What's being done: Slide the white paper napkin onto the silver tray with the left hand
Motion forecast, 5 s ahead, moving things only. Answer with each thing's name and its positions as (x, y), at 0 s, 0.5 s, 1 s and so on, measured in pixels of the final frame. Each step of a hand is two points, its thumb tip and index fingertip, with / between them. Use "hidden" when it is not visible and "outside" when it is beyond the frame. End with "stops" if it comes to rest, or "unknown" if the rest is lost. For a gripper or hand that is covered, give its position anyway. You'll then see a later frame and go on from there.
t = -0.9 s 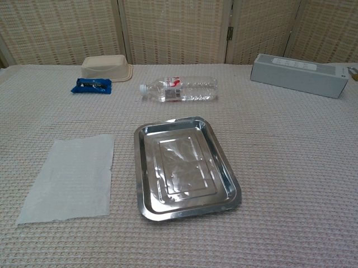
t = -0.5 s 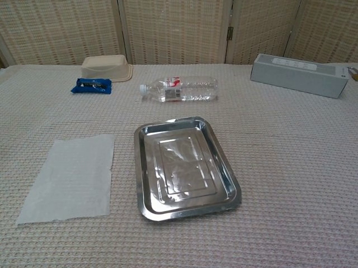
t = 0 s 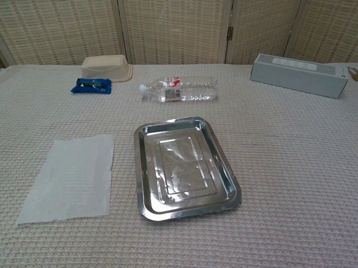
white paper napkin: (76, 178) (76, 178) (76, 178) (76, 178) (78, 174) (78, 166) (59, 111) (114, 113) (160, 173) (173, 169) (175, 164)
left robot hand: outside outside (7, 198)/(22, 176) (29, 195)/(48, 176) (36, 190)/(56, 173) (33, 179)/(53, 166) (39, 116)/(41, 106) (69, 130)/(89, 114) (127, 182)/(139, 174) (141, 178)/(152, 169) (145, 173)/(156, 162)

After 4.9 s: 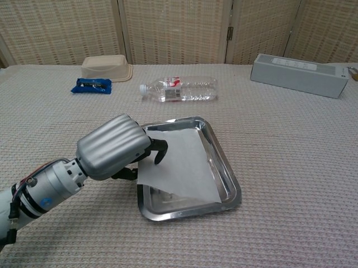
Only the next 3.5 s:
white paper napkin: (176, 164) (172, 161) (174, 165) (176, 167) (176, 167) (177, 167) (179, 168) (182, 167)
left robot hand: (145, 173)/(156, 163) (143, 171)/(156, 160) (138, 172)/(166, 140) (129, 173)/(172, 124) (120, 172)/(147, 159) (122, 179)/(142, 176) (127, 183)/(145, 181) (132, 177)/(152, 174)

